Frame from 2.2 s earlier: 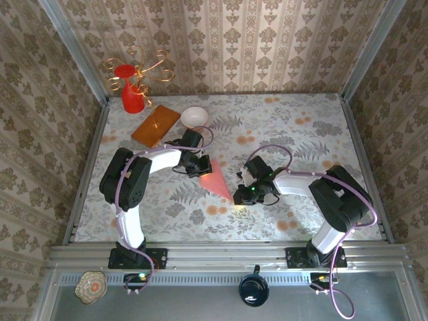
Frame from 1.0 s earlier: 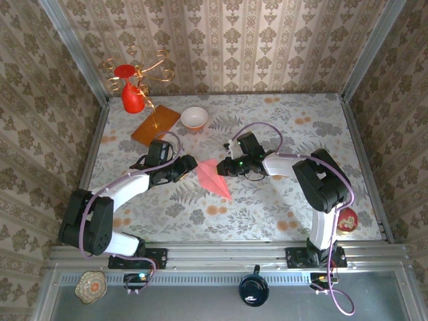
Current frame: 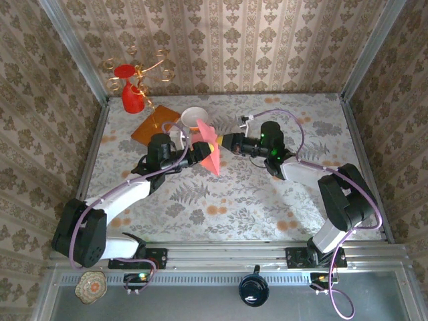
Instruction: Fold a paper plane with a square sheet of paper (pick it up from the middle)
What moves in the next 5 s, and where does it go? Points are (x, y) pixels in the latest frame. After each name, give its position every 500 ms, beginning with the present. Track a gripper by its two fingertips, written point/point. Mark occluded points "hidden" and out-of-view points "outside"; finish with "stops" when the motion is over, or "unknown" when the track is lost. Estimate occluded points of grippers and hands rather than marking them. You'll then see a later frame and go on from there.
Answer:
pink folded paper: (208, 145) (209, 142) (210, 140) (206, 144) (197, 148) (191, 158) (201, 166) (204, 168) stops
robot's left gripper: (207, 152)/(213, 148) (212, 147)/(214, 144) (213, 144)/(214, 143) (207, 150)/(208, 150) (197, 152)/(199, 153) (196, 163)/(197, 164) (200, 167)/(202, 170) (211, 171)/(216, 175) (213, 173)/(222, 175) (195, 173)/(204, 171) (193, 172)/(202, 170)
robot's right gripper: (217, 139)/(218, 139) (219, 135)/(219, 135) (221, 135)/(222, 137) (236, 135)/(241, 139) (255, 140)/(265, 143) (267, 144)/(277, 149) (268, 146)/(278, 152) (268, 146)/(278, 152) (267, 147)/(278, 153) (264, 149)/(274, 155) (257, 152)/(267, 158)

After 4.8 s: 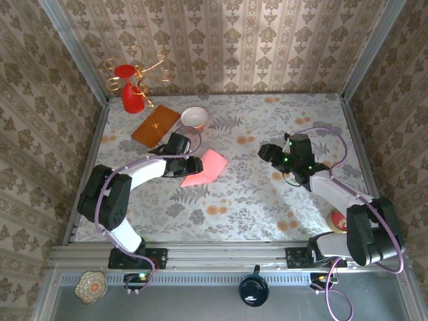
pink folded paper: (206, 169) (209, 168) (215, 170) (215, 170) (215, 170) (216, 169) (227, 166) (235, 166) (237, 168) stops
robot's left gripper: (192, 170)/(201, 168) (198, 173)/(205, 172) (203, 176)/(208, 175) (203, 176)/(206, 175) (202, 176)/(206, 175) (199, 175)/(203, 174) (210, 173)/(220, 174) (224, 173)/(235, 183) (228, 174)/(236, 184) (231, 175)/(235, 181) (231, 180)/(233, 182)
robot's right gripper: (261, 150)/(271, 157) (246, 161)/(257, 167) (222, 177)/(231, 182) (221, 174)/(227, 178) (219, 171)/(222, 174) (222, 174)/(223, 174) (235, 169)/(235, 169) (242, 169)/(242, 169) (243, 169)/(243, 170) (242, 170)/(243, 171) (245, 168)/(251, 177)

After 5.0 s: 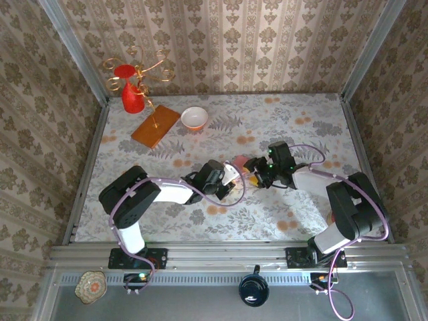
pink folded paper: (237, 171) (237, 171) (237, 171) (237, 170) (236, 170) (234, 170) (232, 172) (231, 173) stops
robot's left gripper: (231, 180)/(233, 182) (230, 178)/(230, 179) (234, 179)/(234, 179) (234, 177)/(235, 177) (234, 178)/(234, 178) (233, 178)/(233, 178) (232, 179)/(232, 179) (231, 181)/(232, 180) (227, 183)/(231, 181) (224, 181)/(229, 179) (222, 183)/(232, 184)
robot's right gripper: (245, 168)/(251, 177) (255, 163)/(264, 174) (254, 168)/(265, 177) (247, 172)/(259, 178) (240, 168)/(252, 173) stops

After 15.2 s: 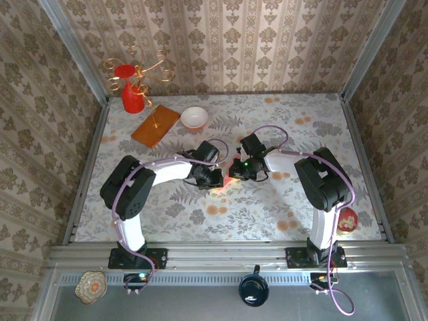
robot's left gripper: (219, 186)/(221, 186) (225, 181)/(225, 181) (225, 185)/(225, 185) (225, 186)/(225, 185) (225, 186)/(226, 186) (226, 185)/(226, 185) stops
robot's right gripper: (232, 175)/(234, 176) (232, 175)/(234, 176) (232, 175)/(234, 176) (235, 162)/(237, 162) (240, 163)/(243, 164) (241, 165)/(243, 165) (238, 166)/(240, 166) (240, 159)/(243, 159) (244, 162)/(247, 163) (246, 162)/(248, 163) (250, 153)/(251, 154)

